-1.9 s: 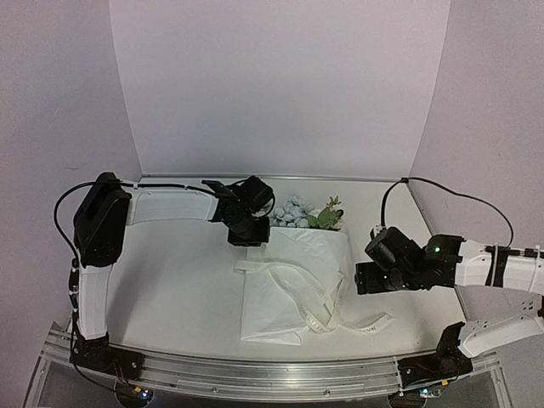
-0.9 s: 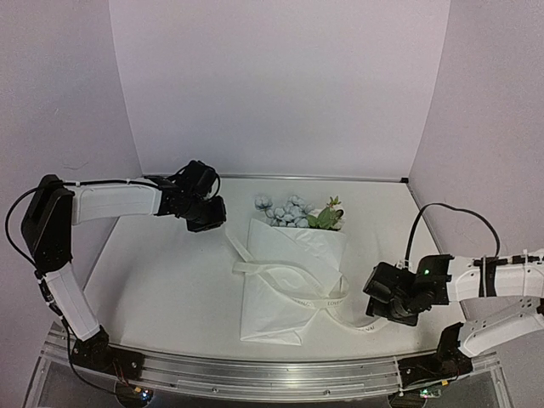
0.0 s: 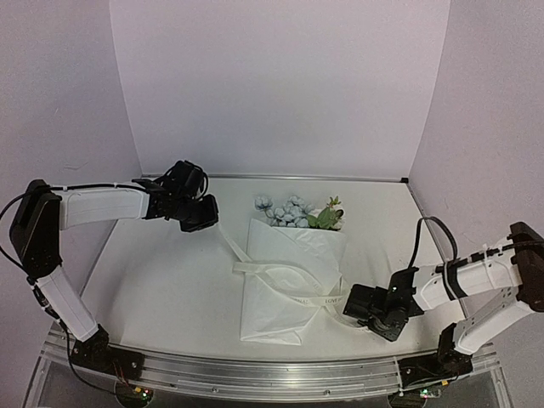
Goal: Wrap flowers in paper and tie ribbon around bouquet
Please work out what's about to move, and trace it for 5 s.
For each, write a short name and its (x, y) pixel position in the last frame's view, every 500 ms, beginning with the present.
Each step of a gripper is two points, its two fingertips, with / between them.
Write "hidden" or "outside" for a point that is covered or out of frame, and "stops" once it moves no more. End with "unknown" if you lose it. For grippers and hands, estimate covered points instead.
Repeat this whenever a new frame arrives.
cream printed ribbon: (296, 284) (292, 279) (291, 274) (290, 269) stops
left gripper: (215, 224)/(218, 222) (210, 215)/(212, 213) (193, 226)/(194, 226) (175, 237)/(176, 238) (158, 248)/(157, 250) (163, 242)/(156, 258) (198, 246)/(191, 270) (231, 249)/(226, 276) (242, 246)/(241, 266) (244, 248)/(243, 263) (245, 250)/(244, 258)
right gripper: (374, 326)/(382, 331) (379, 311)/(382, 313) (392, 297)/(395, 299) (405, 283)/(408, 285) (418, 270)/(422, 270) (402, 268)/(419, 274) (391, 262)/(413, 270) (383, 257)/(407, 266) (380, 261)/(403, 266) (366, 270)/(387, 276) (350, 281)/(367, 289)

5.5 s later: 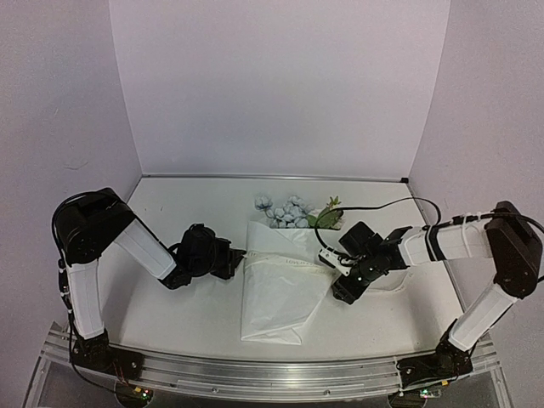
flower bouquet in white paper: (288, 267) (288, 267) (288, 266) (284, 266) (279, 271) (279, 275) (280, 277) (280, 280) (275, 281) stops
cream printed ribbon: (290, 267) (290, 267) (290, 266) (286, 262) (282, 272) (281, 277) (282, 280) stops
left gripper: (246, 251)/(246, 253) (246, 251)/(245, 253) (240, 248)/(238, 251) (203, 252)/(201, 255) (165, 263)/(164, 265) (158, 264)/(156, 266) (157, 268)/(155, 270) (155, 270)/(153, 273) (149, 256)/(147, 259) (153, 228)/(152, 231) (156, 212)/(155, 214)
right gripper: (334, 292)/(348, 303) (336, 280)/(343, 286) (339, 270)/(342, 273) (353, 260)/(356, 262) (385, 269)/(387, 272) (398, 280)/(400, 282) (404, 280)/(405, 283) (408, 282)/(409, 285) (409, 290)/(413, 294) (387, 277)/(407, 278) (281, 252)/(296, 256)

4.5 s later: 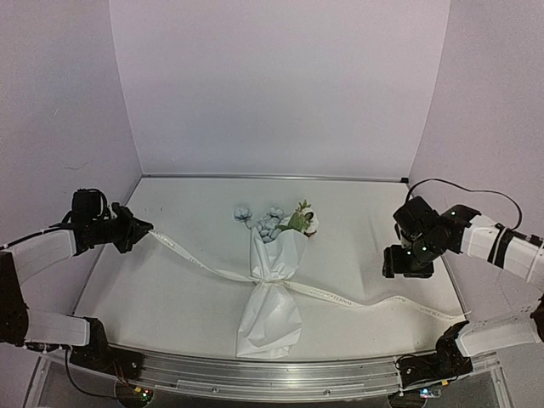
cream printed ribbon: (283, 285) (282, 283) (281, 282) (281, 282) (282, 282) (290, 287) (292, 290) (294, 291) stops
left gripper: (154, 226)/(153, 229) (157, 211)/(156, 213) (157, 206)/(156, 209) (157, 206)/(156, 208) (157, 209)/(153, 217) (176, 211)/(169, 224) (237, 239)/(235, 244) (256, 255)/(255, 258) (267, 269)/(266, 272) (277, 281)/(276, 283) (278, 285)/(278, 287)
right gripper: (385, 275)/(406, 276) (273, 250)/(288, 255) (225, 248)/(239, 255) (201, 255)/(215, 263) (210, 250)/(213, 254) (234, 251)/(236, 253) (263, 267)/(266, 270) (276, 275)/(279, 278) (287, 282)/(289, 284) (296, 288)/(300, 292) (309, 289)/(317, 300)

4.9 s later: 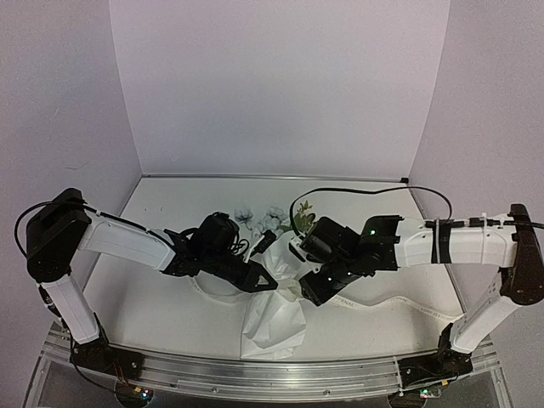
cream printed ribbon: (298, 293) (298, 293) (298, 293) (298, 293) (294, 291) (287, 285) (281, 282) (274, 281) (268, 279) (268, 277) (272, 266)
left gripper: (278, 285)/(277, 287) (281, 284)/(281, 286) (282, 284)/(281, 286) (283, 284)/(282, 286) (285, 281)/(284, 284) (289, 275)/(287, 279) (287, 264)/(287, 271) (281, 248)/(282, 260) (274, 231)/(278, 250) (280, 234)/(280, 237) (280, 199)/(279, 201)
right gripper: (302, 291)/(309, 300) (355, 283)/(360, 299) (365, 290)/(372, 302) (375, 297)/(383, 305) (366, 285)/(373, 290) (342, 256)/(346, 259) (319, 241)/(321, 243) (297, 238)/(299, 240) (274, 235)/(276, 237) (282, 238)/(285, 242) (305, 248)/(309, 253)

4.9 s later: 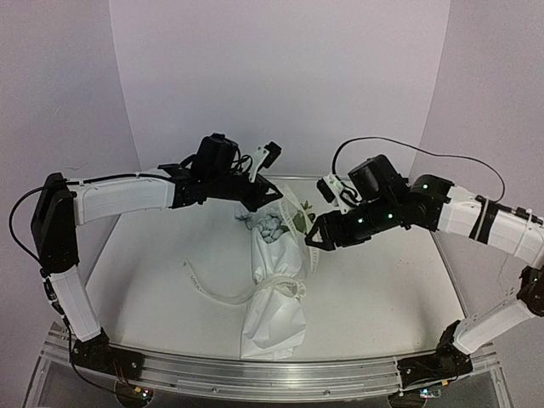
cream printed ribbon: (273, 266) (267, 267) (264, 267) (264, 270) (264, 272) (264, 275) (270, 274) (272, 287) stops
left gripper: (283, 195)/(282, 197) (268, 215)/(266, 218) (258, 213)/(256, 217) (268, 220)/(266, 223) (279, 227)/(278, 230) (290, 234)/(289, 238) (316, 236)/(314, 240) (319, 275)/(309, 286) (300, 269)/(298, 273) (284, 263)/(282, 266) (283, 259)/(282, 263)
right gripper: (305, 240)/(309, 245) (303, 281)/(309, 287) (293, 284)/(295, 287) (294, 276)/(296, 279) (296, 267)/(298, 270) (298, 258)/(301, 261) (295, 253)/(298, 256) (296, 255)/(298, 257) (299, 258)/(301, 261) (294, 261)/(297, 264) (289, 261)/(291, 264)

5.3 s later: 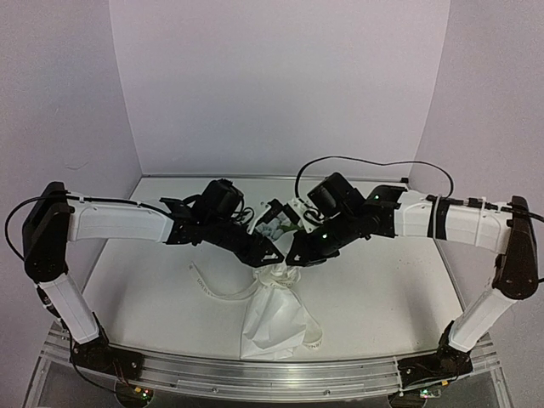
left gripper: (284, 258)/(283, 261) (284, 258)/(283, 260) (283, 254)/(282, 256) (275, 250)/(274, 253) (268, 242)/(268, 245) (266, 240)/(265, 242) (266, 239)/(265, 242) (263, 242)/(261, 245) (262, 246)/(259, 252) (268, 260)/(265, 267) (277, 278)/(275, 283)
right gripper: (286, 261)/(287, 263) (287, 260)/(289, 262) (283, 258)/(286, 261) (283, 273)/(285, 277) (270, 282)/(273, 285) (270, 282)/(272, 285) (274, 283)/(276, 285) (288, 280)/(291, 284) (287, 274)/(289, 278) (282, 272)/(285, 275) (281, 271)/(283, 275)

